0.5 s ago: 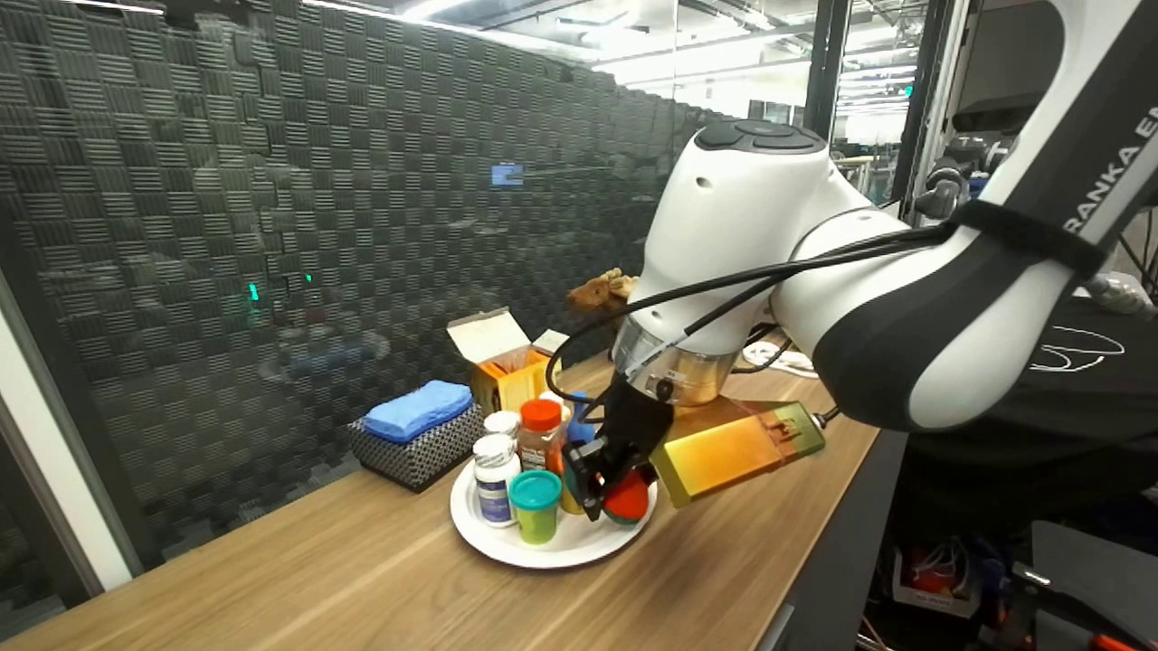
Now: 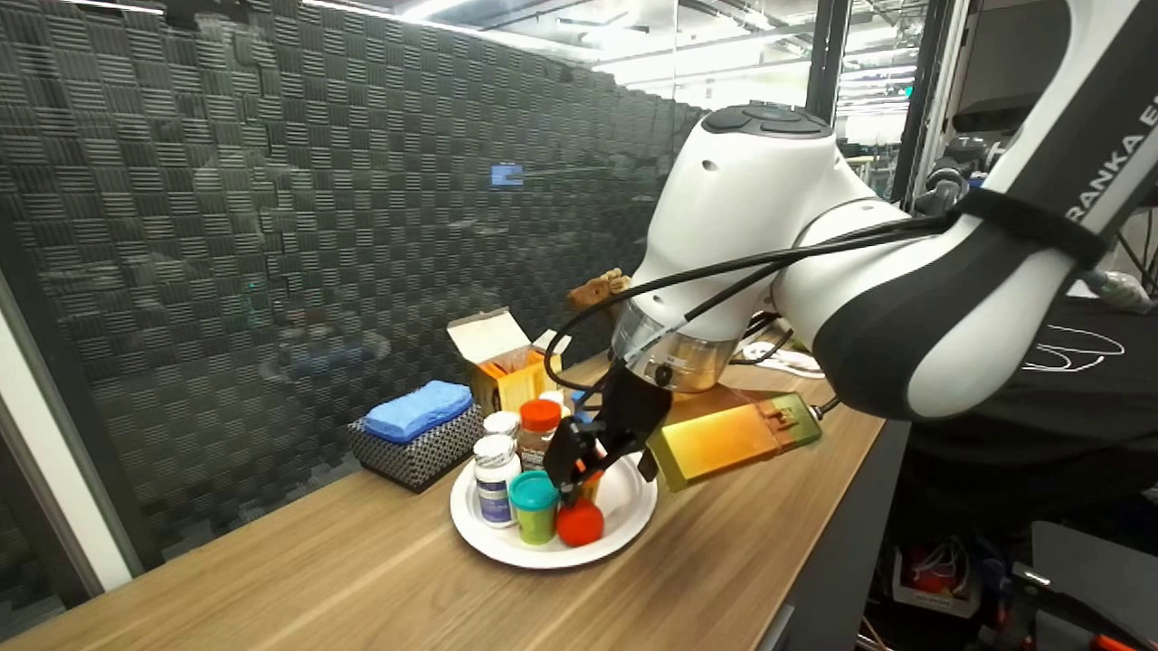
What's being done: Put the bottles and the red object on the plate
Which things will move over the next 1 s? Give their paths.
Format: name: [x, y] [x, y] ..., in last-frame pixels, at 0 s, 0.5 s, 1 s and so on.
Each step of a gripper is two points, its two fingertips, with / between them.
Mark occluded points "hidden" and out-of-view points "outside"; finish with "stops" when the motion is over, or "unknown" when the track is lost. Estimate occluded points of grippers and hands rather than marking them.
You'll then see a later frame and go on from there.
gripper: [639, 478]/[567, 502] [698, 458]/[624, 482] [815, 373]/[746, 421]

